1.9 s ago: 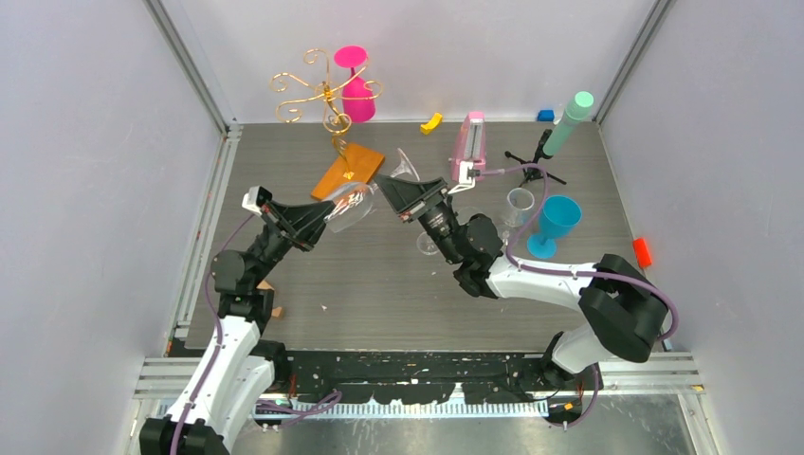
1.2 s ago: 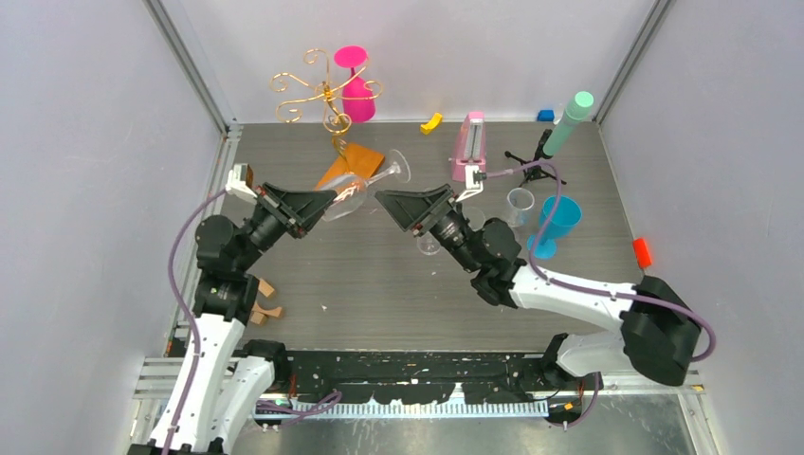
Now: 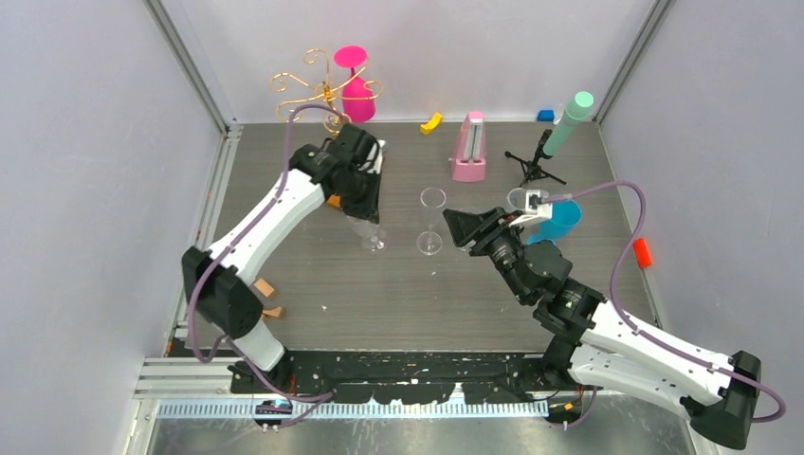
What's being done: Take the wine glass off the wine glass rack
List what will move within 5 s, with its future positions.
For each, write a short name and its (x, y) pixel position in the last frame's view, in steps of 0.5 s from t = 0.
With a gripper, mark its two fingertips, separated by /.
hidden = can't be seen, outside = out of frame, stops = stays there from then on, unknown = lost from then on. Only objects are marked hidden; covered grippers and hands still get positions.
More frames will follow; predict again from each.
clear wine glass: (366, 226) (387, 220) (394, 219) stops
robot's left gripper: (375, 220)/(377, 220) (400, 215)/(401, 215) (396, 211)/(406, 214) (387, 182)/(411, 189) (335, 98)/(371, 90) (317, 47)/(337, 30) (329, 62)/(345, 48) (334, 60)/(342, 45) (344, 52)/(345, 49) (349, 45)/(349, 44) (354, 46)/(354, 46)
robot's right gripper: (446, 210)/(460, 212) (466, 213)/(480, 216) (470, 216)/(484, 219) (467, 218)/(482, 221) (458, 222)/(473, 226) stops

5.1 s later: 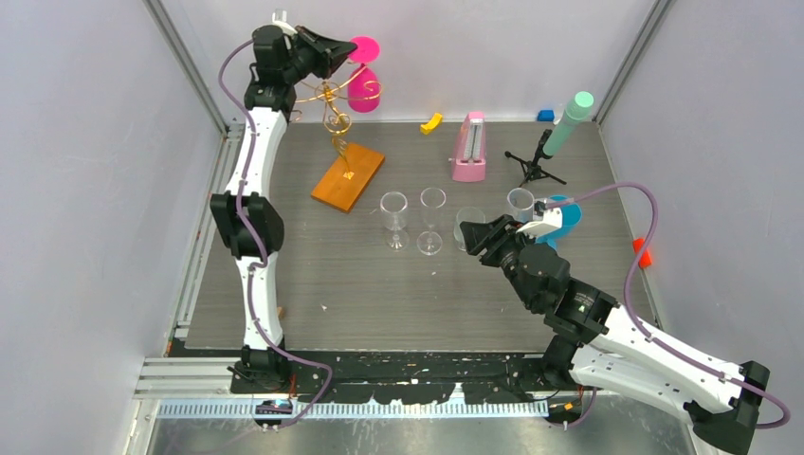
pink wine glass: (363, 78) (351, 74) (347, 77) (343, 58) (343, 34) (357, 28) (370, 45) (408, 133) (405, 157) (411, 161) (383, 174)
robot's left gripper: (354, 46)/(354, 45) (342, 40)/(342, 40) (337, 46)/(337, 46) (329, 34)/(329, 34) (329, 18)/(329, 18) (342, 13)/(342, 12) (331, 29)/(330, 29) (366, 106)/(365, 106) (355, 131)/(354, 130) (361, 142)/(340, 129) (304, 188)/(303, 188)
robot's right gripper: (463, 223)/(478, 227) (462, 224)/(476, 228) (462, 224)/(476, 228) (463, 223)/(478, 227) (465, 223)/(479, 227) (456, 224)/(478, 227) (450, 216)/(468, 217) (435, 194)/(451, 195) (426, 183)/(438, 178) (428, 184)/(428, 184) (387, 171)/(387, 171)

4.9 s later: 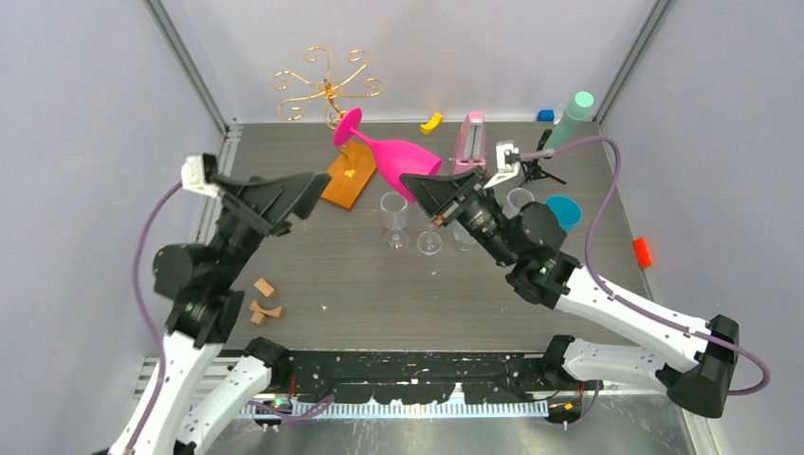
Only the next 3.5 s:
pink wine glass: (393, 158) (357, 210) (357, 231) (352, 230) stops
robot's left gripper: (329, 172)/(313, 169) (268, 205)/(294, 197) (245, 211)/(280, 200) (242, 213)/(279, 203) (235, 220)/(274, 209) (243, 230)/(285, 223) (262, 245)/(302, 242) (240, 244)/(282, 238)
robot's right gripper: (403, 175)/(403, 175) (355, 212)/(355, 212) (352, 241)/(352, 241) (346, 242)/(353, 238) (331, 227)/(342, 221) (339, 218)/(356, 210) (465, 199)/(500, 192) (631, 204)/(672, 228)

